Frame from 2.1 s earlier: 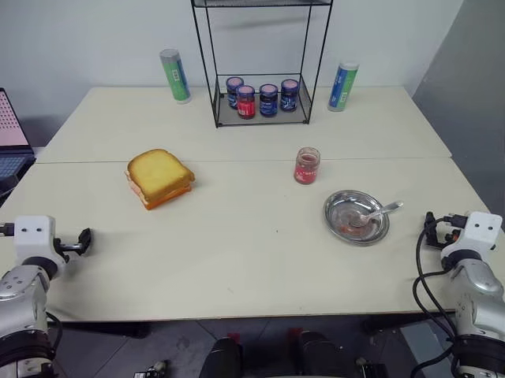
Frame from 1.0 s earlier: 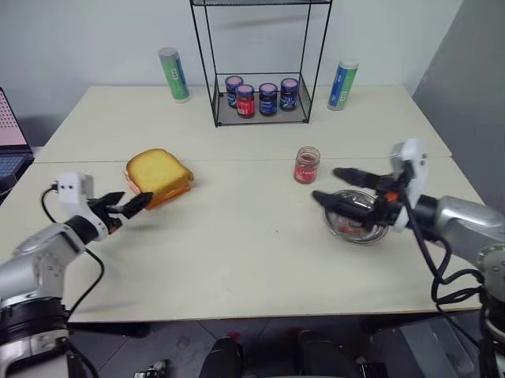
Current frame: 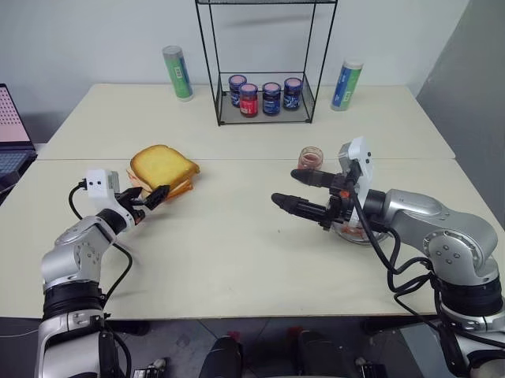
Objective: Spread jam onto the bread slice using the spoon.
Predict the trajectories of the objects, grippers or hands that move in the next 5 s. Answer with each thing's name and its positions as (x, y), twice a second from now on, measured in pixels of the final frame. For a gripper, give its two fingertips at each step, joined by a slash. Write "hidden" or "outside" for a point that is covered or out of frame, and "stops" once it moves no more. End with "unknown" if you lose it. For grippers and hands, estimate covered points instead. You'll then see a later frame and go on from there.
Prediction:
toasted bread slice: (164, 168) (164, 168) (163, 168) (200, 181) (244, 203) (252, 207) stops
left gripper: (170, 186)/(143, 187) (160, 181)/(144, 182) (146, 178)/(144, 177) (184, 190)/(181, 189) (227, 215)/(224, 213) (253, 222)/(247, 213) (280, 229)/(271, 207) (308, 236)/(295, 200) (306, 235)/(292, 199) stops
right gripper: (271, 197)/(290, 173) (274, 191)/(293, 168) (276, 185)/(297, 163) (288, 195)/(309, 174) (301, 210)/(324, 190) (325, 211)/(343, 197) (359, 205)/(369, 200) (394, 198)/(395, 204) (391, 195)/(394, 200) stops

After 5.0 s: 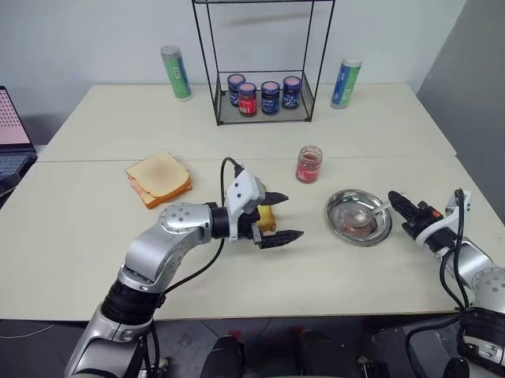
metal spoon: (376, 210) (358, 153) (332, 134) (322, 139) (316, 147) (314, 153) (316, 148) (320, 143) (322, 141) (319, 142) (315, 148)
left gripper: (305, 232)/(290, 198) (289, 219)/(270, 190) (286, 201)/(262, 176) (283, 200)/(258, 175) (281, 197)/(255, 173) (280, 192)/(255, 168) (282, 188)/(257, 163) stops
right gripper: (389, 192)/(391, 198) (371, 129)/(373, 136) (339, 108)/(341, 115) (324, 114)/(327, 121) (313, 124)/(317, 130) (313, 132)/(317, 138) (319, 128)/(322, 136) (328, 123)/(331, 131) (331, 120)/(334, 128) (325, 120)/(327, 127) (314, 125)/(318, 132)

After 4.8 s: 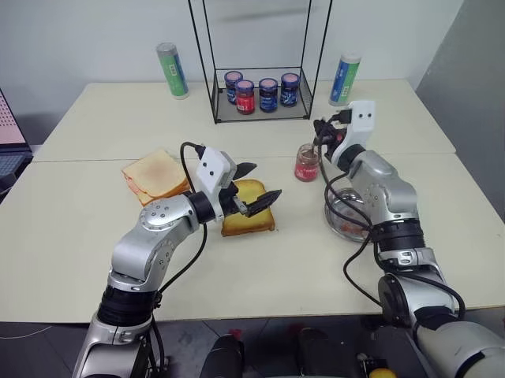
metal spoon: (315, 145) (314, 152) (317, 147) (317, 144) (324, 143) (326, 143) (325, 140) (310, 122) (268, 163) (249, 175) (255, 186)
left gripper: (282, 190)/(257, 165) (282, 190)/(258, 164) (281, 191)/(257, 166) (280, 191)/(256, 166) (280, 191)/(256, 166) (280, 192)/(256, 166) (279, 192)/(255, 166) (262, 190)/(237, 164) (232, 227)/(205, 204) (229, 236)/(201, 214) (229, 238)/(200, 216)
right gripper: (315, 121)/(318, 128) (314, 130)/(317, 137) (321, 129)/(324, 136) (325, 126)/(328, 134) (333, 126)/(335, 134) (339, 126)/(341, 133) (343, 122)/(345, 129) (329, 100)/(331, 108) (275, 138)/(278, 145) (245, 151)/(250, 158) (260, 160)/(263, 166)

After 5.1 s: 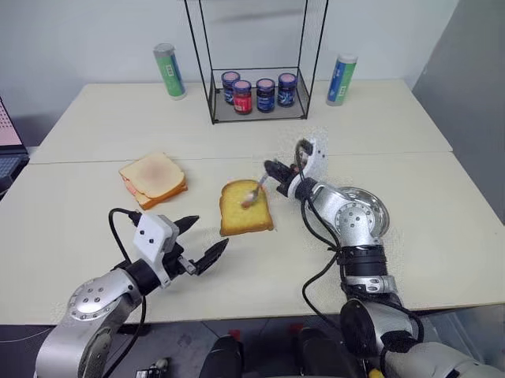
metal spoon: (257, 188) (265, 192) (257, 195) (255, 193) (250, 191) (248, 192) (251, 192) (253, 193) (247, 193) (246, 199) (247, 202)
left gripper: (229, 238)/(200, 217) (236, 233)/(208, 211) (236, 239)/(208, 217) (236, 238)/(208, 216) (236, 238)/(208, 216) (236, 238)/(208, 216) (235, 242)/(208, 219) (232, 246)/(204, 224) (226, 255)/(197, 234) (230, 250)/(201, 230) (232, 249)/(203, 228)
right gripper: (264, 162)/(267, 169) (274, 171)/(277, 177) (264, 175)/(268, 182) (262, 170)/(266, 177) (257, 167)/(260, 174) (252, 166)/(255, 173) (255, 167)/(259, 173) (258, 167)/(262, 174) (251, 167)/(254, 174) (246, 173)/(250, 179) (247, 177)/(251, 182)

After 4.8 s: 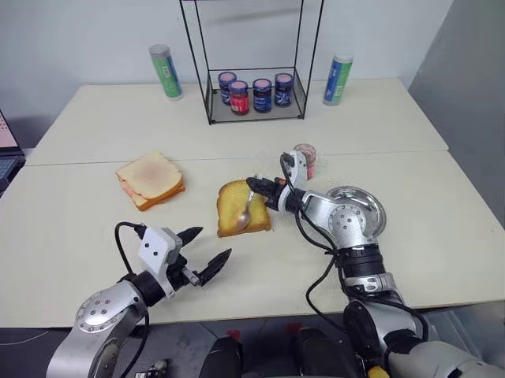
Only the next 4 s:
metal spoon: (248, 206) (247, 198) (251, 193) (258, 191) (282, 176) (348, 180) (378, 197) (377, 203) (378, 204)
left gripper: (232, 249)/(204, 228) (231, 249)/(203, 228) (231, 249)/(203, 227) (231, 248)/(204, 226) (246, 233)/(222, 204) (281, 226)/(263, 192) (305, 229)/(290, 195) (310, 230)/(294, 196) (310, 230)/(294, 196)
right gripper: (246, 180)/(251, 185) (247, 172)/(251, 178) (252, 168)/(256, 174) (258, 166)/(262, 173) (284, 148)/(288, 155) (358, 154)/(359, 162) (395, 175)/(394, 183) (394, 181)/(392, 189) (393, 179)/(391, 188)

